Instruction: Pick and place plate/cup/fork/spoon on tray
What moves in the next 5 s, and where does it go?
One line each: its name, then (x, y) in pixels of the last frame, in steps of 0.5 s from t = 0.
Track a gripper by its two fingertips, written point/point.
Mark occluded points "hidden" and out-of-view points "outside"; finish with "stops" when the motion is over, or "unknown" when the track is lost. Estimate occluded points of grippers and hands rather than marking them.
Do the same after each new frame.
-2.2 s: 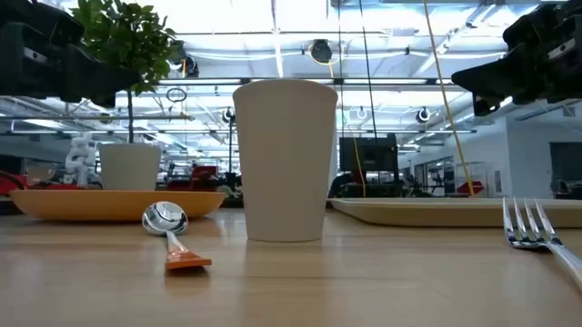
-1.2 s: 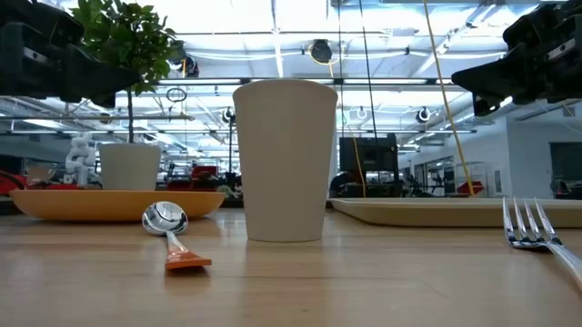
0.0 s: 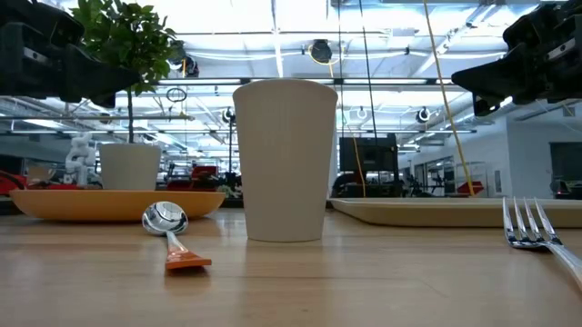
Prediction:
white paper cup: (285, 160) (285, 160) (285, 160) (285, 160) (285, 160) (285, 160) (285, 160) (320, 103) (364, 32) (394, 12) (414, 27)
robot's left gripper: (139, 78)/(138, 78) (139, 76)/(138, 75) (138, 42)/(137, 40) (176, 23)/(174, 19) outside (272, 24)/(254, 11) (268, 98)/(247, 96) (270, 105)/(266, 105) outside outside outside
robot's right gripper: (456, 89)/(456, 89) (456, 89)/(456, 89) (454, 91)/(454, 91) (448, 93)/(448, 93) (445, 96)/(445, 96) (445, 97)/(445, 97) (445, 96)/(445, 96) (445, 96)/(445, 96) (443, 91)/(443, 91) (463, 79)/(463, 79) (467, 40)/(467, 40)

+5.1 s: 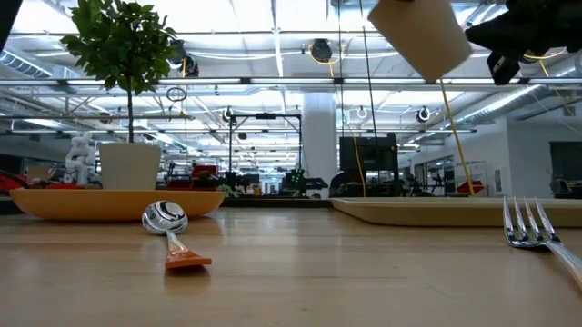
white paper cup: (418, 30) (406, 87) (394, 144) (395, 158) (403, 162) stops
orange plate: (117, 204) (117, 204) (117, 204) (117, 204) (117, 204) (117, 204) (117, 204) (117, 204) (117, 204) (199, 154) (253, 111)
robot's left gripper: outside (402, 102)/(402, 102) (388, 113)/(388, 113) (388, 116)/(386, 117) (400, 106)/(399, 106) (370, 22)/(371, 20) (240, 46)/(240, 42) (144, 160)/(148, 163) (134, 207)/(138, 214) (183, 163)/(183, 163) (256, 81)/(256, 81)
robot's right gripper: (465, 34)/(465, 34) (443, 46)/(443, 46) (426, 62)/(426, 62) (427, 40)/(427, 40) (427, 41)/(427, 41) (419, 51)/(419, 51) (401, 18)/(401, 18) outside outside outside (329, 18)/(329, 19)

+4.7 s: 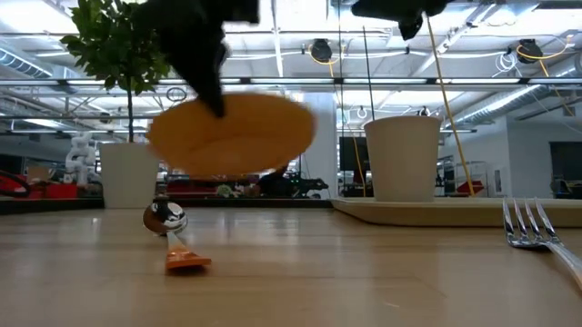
orange plate: (231, 134) (268, 96) (278, 87) (289, 83) (333, 89) (397, 106) (430, 160) (436, 175) (441, 181) (447, 188) (450, 197)
robot's left gripper: (225, 115)/(225, 115) (253, 86)/(253, 86) (254, 84)/(253, 85) (257, 82)/(256, 83) (282, 54)/(283, 61) (272, 30)/(271, 36) (277, 27)/(277, 30) (286, 21)/(288, 22) stops
robot's right gripper: (355, 12)/(355, 12) (322, 12)/(322, 15) (316, 59)/(315, 62) (320, 67)/(319, 67) (337, 70)/(337, 70) (390, 76)/(390, 76) (429, 138)/(429, 138) (437, 147)/(437, 147) (453, 167)/(452, 168) (460, 169)/(458, 170) (467, 153)/(461, 160)

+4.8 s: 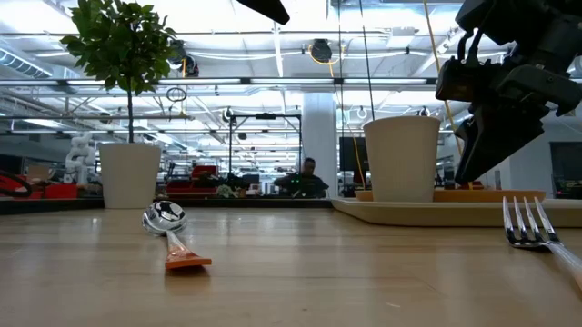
metal fork with orange handle: (553, 245) (553, 245) (553, 245) (552, 241) (550, 236) (533, 217) (491, 163) (427, 95) (374, 41) (364, 46) (344, 50)
robot's left gripper: (286, 21)/(288, 22) (294, 3)/outside outside outside outside outside outside outside (387, 13)/outside (396, 2)/outside outside
robot's right gripper: (464, 169)/(458, 173) (488, 115)/(479, 130) (546, 142)/(533, 162) (528, 177)/(521, 198) (515, 197)/(511, 207) (512, 170)/(512, 170) (467, 84)/(467, 84) (434, 15)/(434, 15) outside outside outside

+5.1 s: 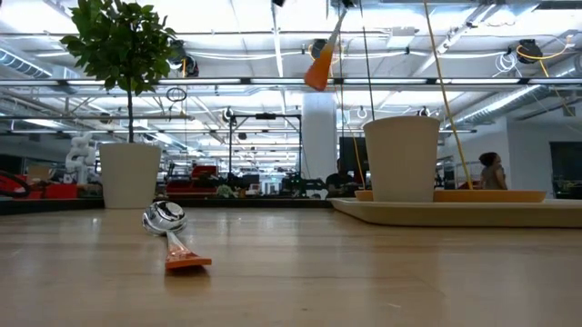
metal fork with orange handle: (331, 43) (357, 23) (366, 38) (365, 37) (365, 35) (401, 29) (413, 45) (412, 57) (403, 49) (395, 41) (386, 39)
robot's right gripper: outside outside outside outside outside outside (381, 4)/(381, 4) (377, 20)/(377, 20) (371, 14)/(371, 14) (375, 7)/(379, 14) (369, 15)/(380, 13)

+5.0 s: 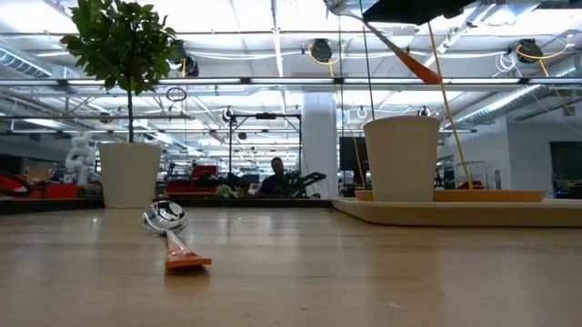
metal fork with orange handle: (386, 39) (382, 33) (404, 21) (403, 23) (401, 24) (384, 25) (380, 85) (389, 147) (402, 174) (412, 178) (413, 179)
robot's left gripper: outside outside outside outside outside outside outside (251, 3)/outside stops
robot's right gripper: (369, 15)/(380, 13) (370, 16)/(378, 13) (378, 19)/(382, 16) (380, 19)/(381, 18) (380, 17)/(380, 17) (373, 20)/(373, 20) (352, 78)/(352, 78) (388, 141)/(388, 141) (400, 177)/(400, 177) (406, 187)/(406, 187) (409, 189)/(409, 188)

